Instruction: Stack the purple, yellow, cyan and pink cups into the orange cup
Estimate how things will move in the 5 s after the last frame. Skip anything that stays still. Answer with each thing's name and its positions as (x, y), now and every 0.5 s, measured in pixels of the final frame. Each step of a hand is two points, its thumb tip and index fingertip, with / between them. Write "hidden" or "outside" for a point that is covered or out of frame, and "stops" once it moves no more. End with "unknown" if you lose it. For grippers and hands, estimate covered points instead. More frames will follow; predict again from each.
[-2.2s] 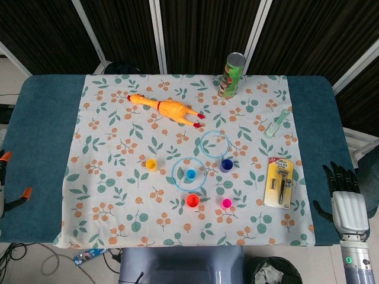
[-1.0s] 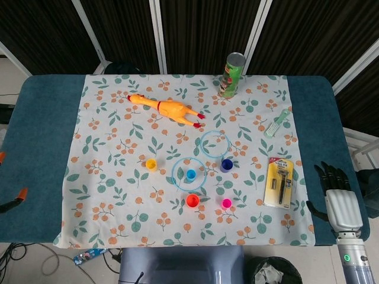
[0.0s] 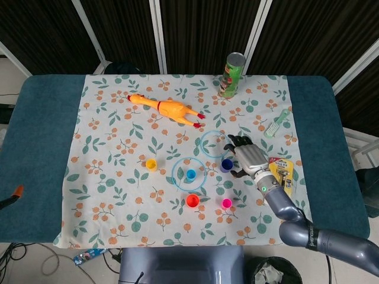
purple cup: (226, 166) (227, 166) (227, 166) (223, 165) (216, 173) (205, 192) (196, 201) (195, 200) (193, 200) stops
left robot hand: (22, 186)/(0, 150) (20, 185)/(0, 149) (20, 185)/(0, 149) (20, 185)/(0, 149) (20, 185)/(0, 149) (19, 185)/(0, 149) (18, 185)/(0, 149) (19, 184)/(0, 149) (19, 184)/(0, 149) (19, 184)/(0, 149) (28, 185)/(10, 149)
right robot hand: (232, 172)/(224, 149) (229, 175)/(224, 157) (229, 173)/(225, 159) (225, 171)/(221, 158) (218, 180)/(213, 166) (208, 199)/(201, 186) (200, 207)/(192, 195) (199, 206)/(192, 193) (199, 207)/(186, 186) (203, 201)/(187, 173) (234, 183)/(225, 151)

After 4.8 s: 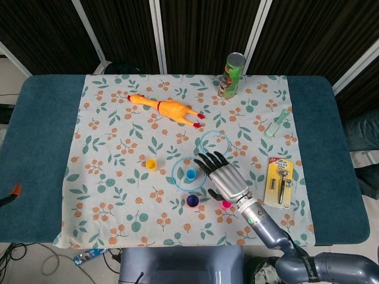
yellow cup: (152, 165) (152, 165) (152, 165) (152, 165) (152, 165) (152, 165) (151, 166) (159, 165) (189, 184) (197, 195) (195, 198)
left robot hand: (20, 185)/(0, 149) (41, 185)/(25, 148) (91, 170)/(93, 134) (132, 170)/(142, 141) (142, 172)/(150, 150) (146, 173)/(153, 154) (148, 172)/(154, 158) (156, 170)/(162, 157) (184, 189)/(193, 176) (192, 199)/(201, 188) (191, 202)/(200, 191)
right robot hand: (209, 190)/(195, 160) (272, 172)/(271, 138) (293, 179)/(292, 146) (289, 179)/(289, 146) (288, 179)/(287, 146) (286, 179)/(286, 147) (288, 179)/(288, 147) (288, 178)/(288, 145) (286, 177)/(286, 145) (290, 176)/(290, 144) (291, 177)/(291, 145)

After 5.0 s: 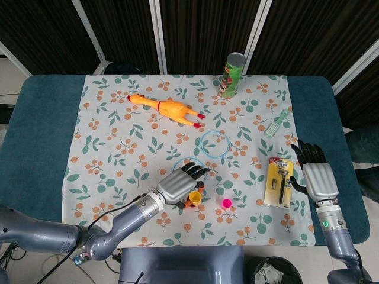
left robot hand: (191, 202)/(200, 191) (187, 202)/(196, 191) (182, 197)/(194, 179) (172, 186)/(192, 151) (118, 166)/(122, 125) (65, 177)/(54, 137) (62, 180)/(49, 142) (61, 181)/(47, 143) (60, 180)/(47, 142) (59, 180)/(45, 141) (58, 179)/(44, 141)
right robot hand: (291, 177)/(291, 145) (291, 178)/(291, 146) (288, 177)/(287, 145) (280, 172)/(277, 141) (243, 167)/(235, 137) (218, 175)/(207, 150) (205, 181)/(195, 161) (197, 182)/(188, 165) (195, 183)/(188, 169) (192, 182)/(187, 170) (191, 182)/(185, 170)

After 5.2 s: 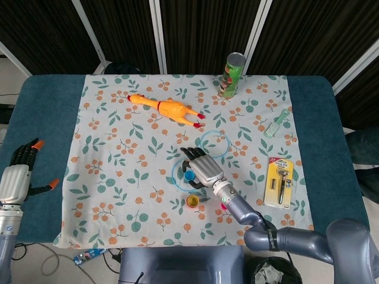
cyan cup: (189, 176) (194, 176) (196, 196) (191, 198) (193, 198) (195, 199) (194, 200) stops
left robot hand: (58, 179)/(43, 141) (57, 180)/(42, 141) (55, 180)/(39, 141) (53, 179)/(37, 141) (53, 178)/(37, 141) (54, 178)/(37, 141) (53, 178)/(37, 141) (53, 180)/(37, 142) (54, 186)/(41, 147) stops
right robot hand: (190, 182)/(184, 170) (195, 182)/(188, 170) (198, 202)/(191, 191) (190, 204)/(186, 193) (192, 204)/(188, 193) (196, 205)/(190, 194) (199, 206)/(188, 188) (205, 207)/(189, 178) (221, 209)/(206, 183) (217, 209)/(207, 191) (221, 209)/(213, 193)

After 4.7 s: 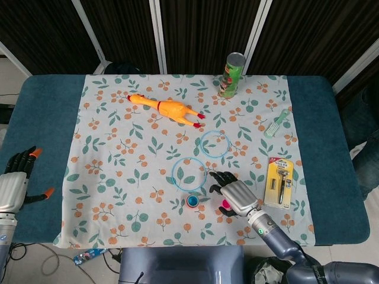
pink cup: (226, 204) (226, 204) (227, 204) (226, 204) (226, 204) (227, 204) (226, 204) (217, 200) (203, 199) (195, 202) (195, 202)
right robot hand: (220, 208)/(211, 191) (223, 211)/(214, 195) (226, 210)/(220, 197) (227, 210)/(221, 197) (228, 210)/(222, 197) (229, 211)/(223, 198) (227, 209)/(222, 198) (219, 206)/(213, 195) (206, 205)/(199, 194) (198, 208)/(191, 197) (198, 207)/(192, 196)

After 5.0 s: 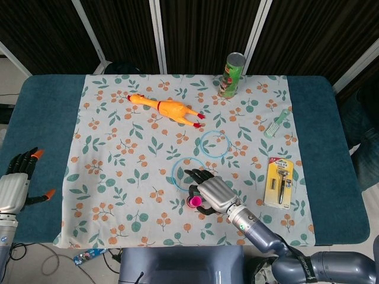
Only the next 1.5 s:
right robot hand: (198, 207)/(192, 196) (203, 211)/(185, 180) (249, 199)/(241, 165) (277, 192)/(275, 156)

